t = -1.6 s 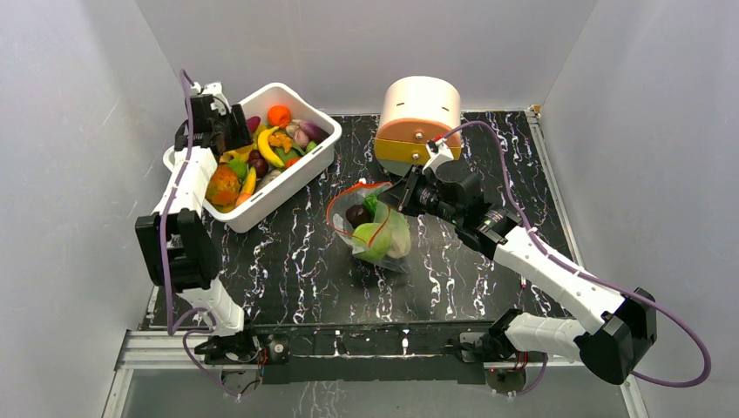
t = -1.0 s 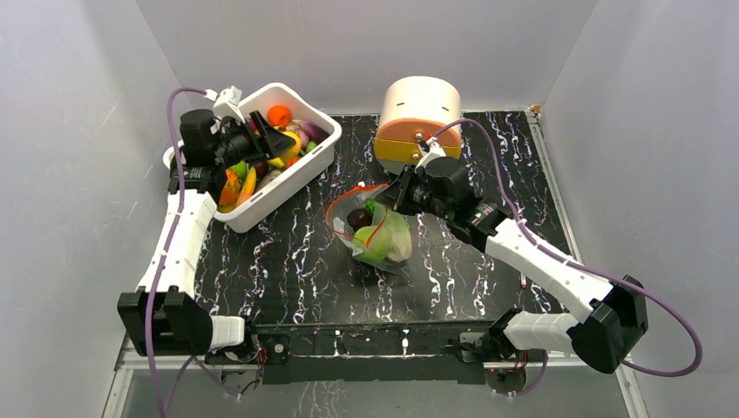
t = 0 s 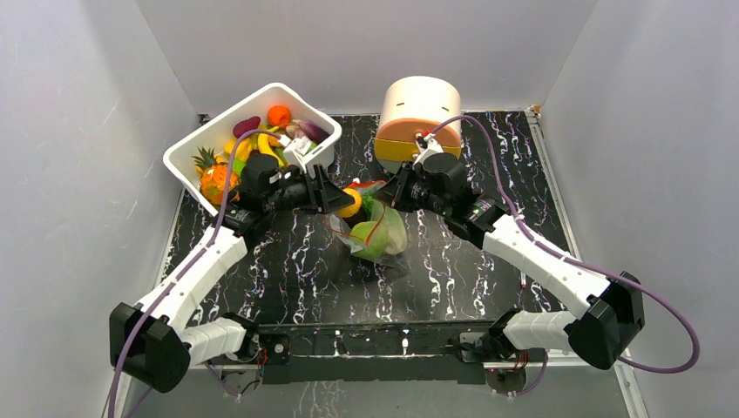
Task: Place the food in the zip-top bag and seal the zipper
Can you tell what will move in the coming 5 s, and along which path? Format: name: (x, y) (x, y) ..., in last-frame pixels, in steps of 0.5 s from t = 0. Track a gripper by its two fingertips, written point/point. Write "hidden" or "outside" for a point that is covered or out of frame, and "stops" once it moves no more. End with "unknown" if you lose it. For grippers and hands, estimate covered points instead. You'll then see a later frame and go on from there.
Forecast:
clear zip-top bag with red zipper: (369, 224) (369, 225) (369, 225) (373, 223) (375, 219) (373, 212) (372, 209) (379, 221) (383, 230) stops
small yellow-orange fruit: (349, 202) (347, 214) (346, 225) (354, 223) (362, 219) (370, 207) (373, 203) (371, 215) (370, 224) stops
green cabbage: (368, 238) (370, 239) (371, 241) (375, 240) (377, 237) (374, 231) (372, 231) (384, 238) (394, 243) stops
dark plum: (356, 216) (356, 218) (357, 220) hidden hidden hidden (357, 207) (362, 227) (366, 243) stops
robot's left gripper: (344, 200)/(354, 201) (341, 202)/(361, 205) (323, 197)/(342, 204) (342, 206)/(342, 206) (348, 193)/(348, 193) (347, 186)/(347, 186) (343, 180)/(344, 180) (316, 178)/(340, 181) (271, 156)/(303, 159) (245, 150)/(270, 149) (249, 141)/(258, 139)
robot's right gripper: (375, 194)/(375, 194) (375, 194)/(375, 194) (373, 199)/(373, 199) (371, 200)/(375, 201) (377, 216)/(386, 217) (400, 218)/(400, 218) (398, 213)/(398, 213) (395, 212)/(395, 212) (392, 211)/(392, 211) stops

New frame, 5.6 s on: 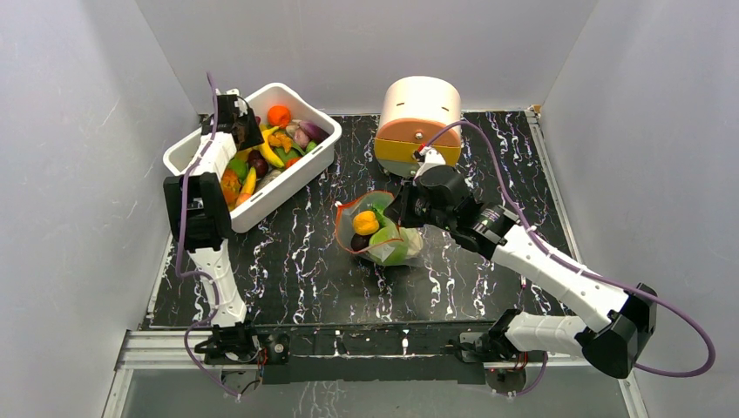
clear zip-top bag with red zipper: (378, 229) (376, 227) (376, 227) (376, 226) (372, 221) (370, 214) stops
small yellow-orange fruit: (365, 223) (365, 223) (364, 222) (365, 222) (361, 214) (358, 206) stops
yellow banana: (268, 148) (268, 149) (267, 150) (265, 150) (258, 152) (262, 160) (262, 163) (262, 164) (262, 165) (267, 161) (277, 154)
green cabbage: (388, 244) (387, 243) (386, 243) (386, 242) (381, 238) (377, 228) stops
dark plum: (360, 241) (359, 240) (359, 239) (359, 239) (355, 229) (352, 220) stops
robot's left gripper: (251, 143)/(261, 139) (258, 147)/(267, 144) (262, 145)/(267, 144) (257, 145)/(262, 143) (247, 139)/(252, 137) (256, 143)/(257, 143) (249, 151)/(264, 146) (252, 157)/(266, 153) (259, 160)/(266, 158) (250, 148)/(258, 146) (263, 141)/(270, 138)
robot's right gripper: (386, 211)/(386, 211) (384, 210)/(384, 210) (384, 209)/(384, 209) (384, 208)/(384, 208) (381, 198)/(381, 198) (378, 189)/(378, 189) stops

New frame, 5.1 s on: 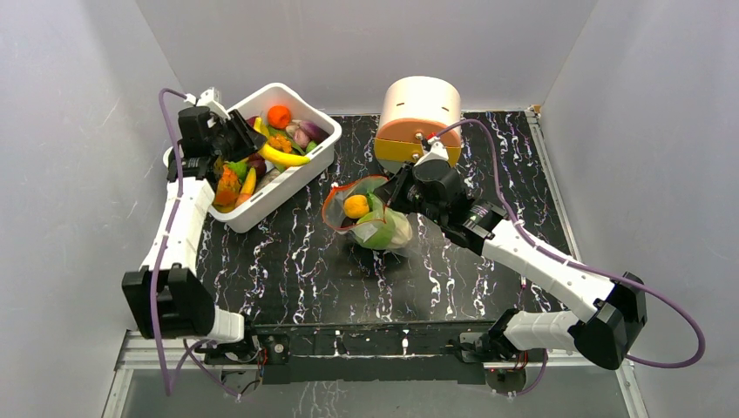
small yellow-orange fruit: (356, 207) (353, 203) (353, 202) (353, 201) (350, 207) (349, 207) (350, 205) (347, 210) (340, 217) (342, 218) (346, 220)
yellow banana: (278, 152) (311, 166) (343, 193) (350, 201) (355, 205) (351, 206) (347, 205) (350, 206) (348, 207) (350, 209) (352, 215)
robot's left gripper: (259, 141)/(266, 138) (292, 152)/(299, 150) (331, 178)/(337, 177) (332, 185)/(339, 185) (342, 187)/(348, 188) (333, 185)/(339, 189) (325, 178)/(333, 182) (336, 188)/(342, 192) (346, 198)/(351, 202) (333, 191)/(339, 196) (338, 202)/(344, 205)
robot's right gripper: (376, 190)/(376, 190) (374, 188)/(374, 188) (373, 186)/(373, 186) (371, 186)/(371, 186) (369, 183)/(369, 183) (372, 183)/(372, 183) (373, 187)/(373, 187) (371, 181)/(371, 181) (369, 186)/(369, 186) (356, 181)/(356, 181) (360, 190)/(360, 190)

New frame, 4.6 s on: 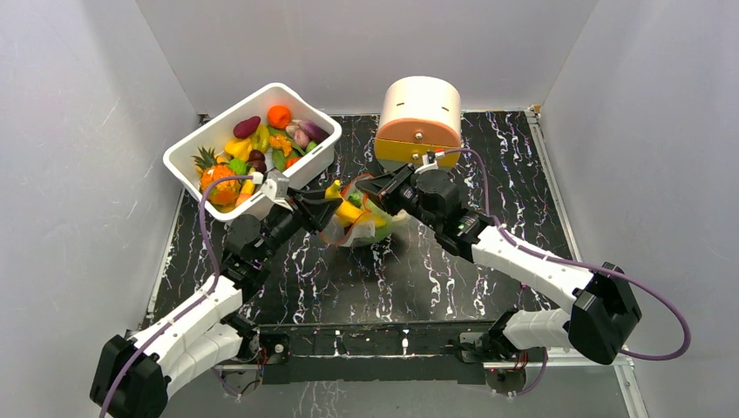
small yellow-orange fruit: (344, 217) (346, 222) (347, 218) (345, 218) (345, 223) (346, 228) (345, 219) (342, 222) (342, 211) (342, 201) (339, 201)
yellow banana: (351, 210) (352, 217) (355, 227) (352, 227) (349, 224) (349, 218) (350, 213) (350, 216) (349, 211) (347, 206) (350, 214)
dark plum: hidden hidden hidden hidden hidden (357, 243) (354, 235) (347, 239) (346, 231) (343, 224) hidden
robot's left gripper: (336, 195)/(342, 199) (340, 203)/(345, 203) (337, 224)/(351, 223) (328, 228)/(342, 228) (335, 217)/(341, 216) (335, 220)/(340, 215) (340, 221)/(344, 212) (338, 227)/(345, 212) (320, 225)/(336, 215) (311, 229)/(326, 225) (324, 213)/(324, 213)
robot's right gripper: (358, 184)/(358, 184) (362, 191)/(362, 191) (363, 190)/(363, 190) (365, 186)/(365, 186) (352, 194)/(352, 194) (360, 188)/(360, 188) (356, 184)/(356, 184) (354, 180)/(354, 180) (361, 172)/(361, 172) (364, 169)/(364, 169) (373, 190)/(373, 190)

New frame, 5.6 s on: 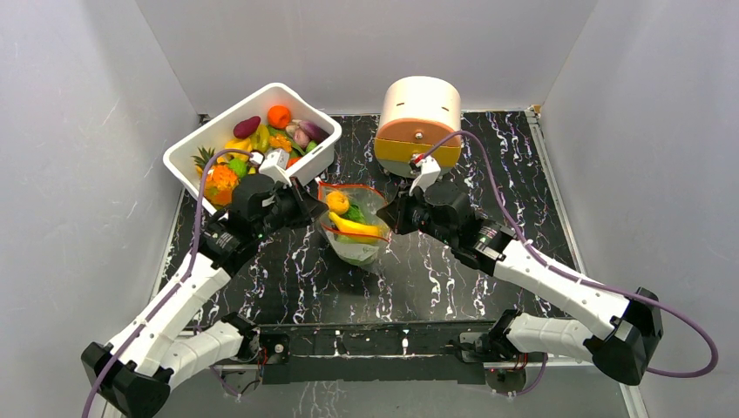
clear zip-top bag with red zipper: (354, 224) (355, 224) (357, 225) (357, 230) (357, 235) (366, 252) (367, 251) (366, 248) (365, 246) (364, 243) (363, 240)
small yellow-orange fruit: (337, 202) (339, 204) (339, 204) (340, 210) (338, 217) (338, 258) (344, 263) (343, 262) (341, 260) (339, 257) (337, 253)
yellow banana: (354, 227) (356, 227) (357, 224) (357, 221) (357, 226) (361, 247) (364, 247) (362, 246) (360, 244) stops
green cabbage: (357, 242) (357, 244) (357, 244) (361, 243) (363, 246) (380, 254) (383, 253) (382, 251) (380, 249) stops
robot's left gripper: (328, 206)/(328, 206) (331, 206)/(331, 206) (327, 206)/(332, 205) (307, 179)/(330, 180) (281, 154)/(305, 162) (242, 130)/(264, 141) (239, 121)/(258, 134) (239, 119)/(255, 134) (240, 124)/(252, 138) (242, 122)/(250, 131) (240, 118)/(251, 125)

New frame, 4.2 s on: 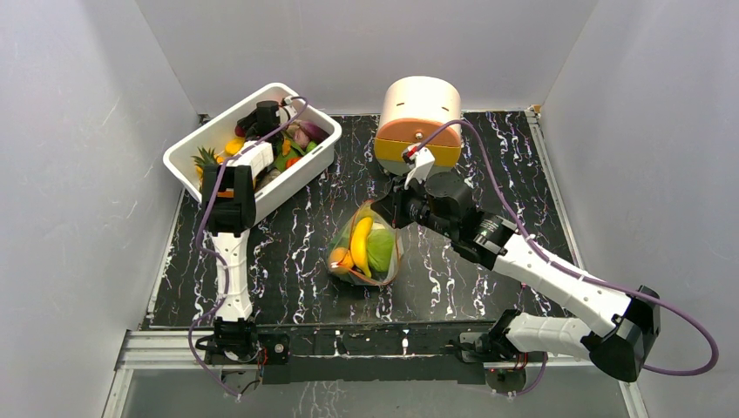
clear zip-top bag with red zipper: (365, 246) (364, 242) (362, 239) (362, 232) (362, 227) stops
small yellow-orange fruit: (341, 260) (338, 256) (336, 252) (336, 245) stops
yellow banana: (359, 244) (359, 242) (358, 240) (358, 235) (358, 231) stops
purple sweet potato: (246, 126) hidden hidden hidden (318, 163) (349, 191) (354, 208) (359, 218) (362, 226) (365, 229) (372, 237)
green cabbage: (380, 248) (378, 247) (375, 245) (375, 238) (374, 232) stops
robot's left gripper: (242, 122)/(250, 131) (241, 124)/(250, 132) (251, 117)/(265, 120) (285, 149)/(297, 151) (319, 180)/(325, 185) (345, 203)/(349, 211) (350, 217)/(354, 227) (347, 212)/(354, 228) (334, 218)/(341, 239) (329, 234)/(334, 250) (335, 239)/(335, 239)
robot's right gripper: (373, 204)/(373, 204) (373, 203)/(373, 203) (369, 199)/(369, 199) (370, 187)/(370, 187) (370, 181)/(370, 181) stops

